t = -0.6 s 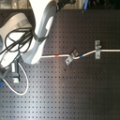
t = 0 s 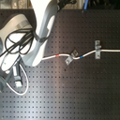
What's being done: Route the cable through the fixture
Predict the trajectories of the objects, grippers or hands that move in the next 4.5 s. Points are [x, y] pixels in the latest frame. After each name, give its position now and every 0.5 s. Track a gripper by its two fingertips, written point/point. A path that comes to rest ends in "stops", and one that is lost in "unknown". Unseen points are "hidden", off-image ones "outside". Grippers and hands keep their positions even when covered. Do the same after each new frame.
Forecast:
robot's right gripper: [24, 55]/[25, 54] [28, 57]/[28, 56] [28, 57]/[28, 56] [28, 57]/[28, 56] [30, 58]/[30, 57] [33, 58]/[32, 57] [31, 57]/[30, 56] [33, 59]/[32, 59] [33, 58]/[32, 58] [28, 57]/[27, 56]

